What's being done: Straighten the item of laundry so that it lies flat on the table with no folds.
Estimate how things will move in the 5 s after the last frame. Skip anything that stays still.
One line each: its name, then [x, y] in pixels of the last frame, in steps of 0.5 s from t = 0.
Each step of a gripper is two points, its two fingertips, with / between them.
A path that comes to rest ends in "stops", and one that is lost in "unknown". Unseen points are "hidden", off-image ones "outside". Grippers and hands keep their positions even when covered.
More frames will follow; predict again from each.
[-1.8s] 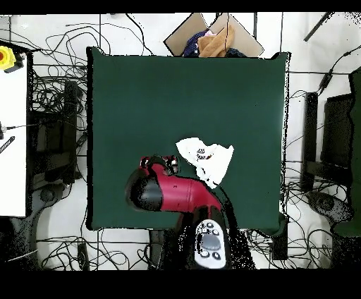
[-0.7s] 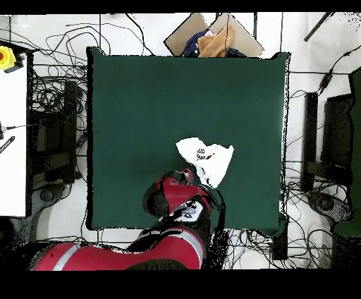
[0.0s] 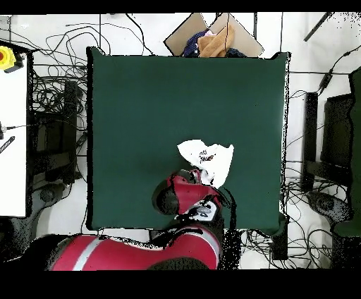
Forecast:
gripper: [189, 175]/[199, 173] [184, 186]/[194, 185] [177, 159]/[186, 157] [167, 146]/[176, 143] [174, 156]/[182, 152] [182, 155]/[190, 152] [189, 157]/[196, 154] [187, 162]/[194, 159] [179, 163]/[187, 159] [175, 163]/[182, 160] [172, 159]/[178, 156]

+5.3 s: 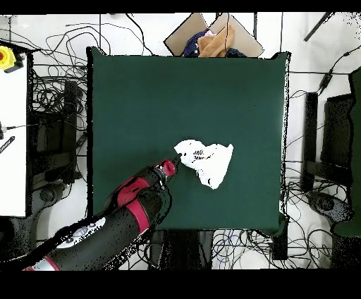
white printed cloth: [207, 160] [207, 160] [209, 161] [209, 161] [209, 161] [207, 161] [199, 159] [180, 164] [156, 170] [147, 175] [157, 178]
gripper: [174, 158]/[180, 155] [194, 151]/[200, 149] [201, 157]/[209, 155] [201, 157]/[209, 156] [201, 157]/[210, 157] [199, 157]/[204, 157] [194, 155]/[194, 155] [173, 162]/[173, 162] [141, 171]/[141, 171] [131, 179]/[131, 179] [154, 187]/[154, 187]

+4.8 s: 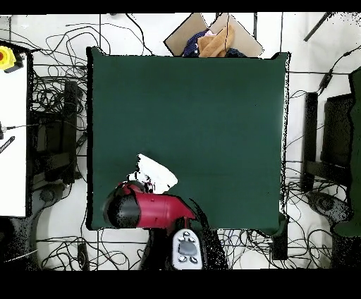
white printed cloth: [149, 178] [168, 178] [194, 178] [206, 172] stops
gripper: [141, 184]/[141, 184] [178, 191]/[178, 191] [214, 188]/[214, 188] [241, 173]/[241, 173] [244, 161]/[244, 161] [230, 140]/[230, 140] [207, 125]/[207, 125] [211, 140]/[211, 140] [209, 153]/[209, 153] [204, 158]/[205, 158] [203, 158]/[212, 155]

